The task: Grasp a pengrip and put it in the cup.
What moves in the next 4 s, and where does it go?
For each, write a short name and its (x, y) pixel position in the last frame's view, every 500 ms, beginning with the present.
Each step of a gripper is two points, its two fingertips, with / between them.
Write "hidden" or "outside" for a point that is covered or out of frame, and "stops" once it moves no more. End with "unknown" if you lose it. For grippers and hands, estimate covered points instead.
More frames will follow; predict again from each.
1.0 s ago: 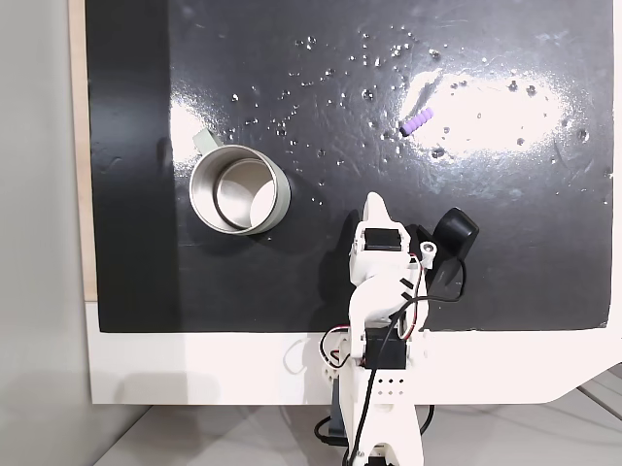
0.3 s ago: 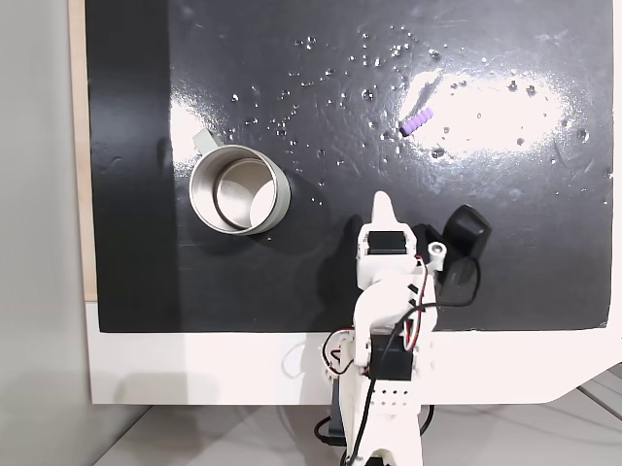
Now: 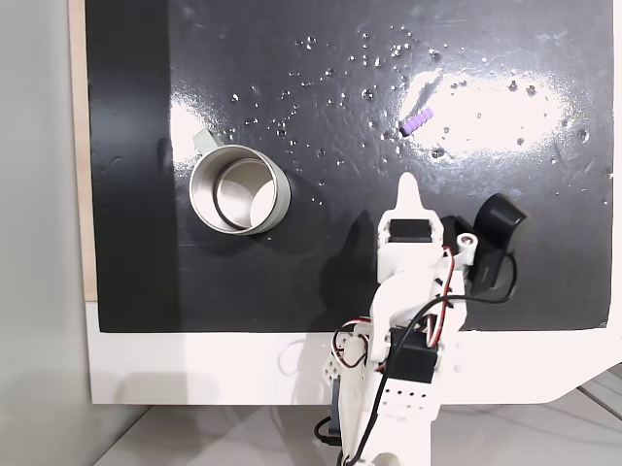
gripper: (411, 192)/(412, 184) (443, 154)/(445, 123) (444, 138)/(444, 106) (428, 132)/(426, 102) (422, 131)/(421, 125) (431, 120)/(431, 120) (363, 113)/(362, 112) (261, 160)/(261, 160) (243, 191)/(240, 187)

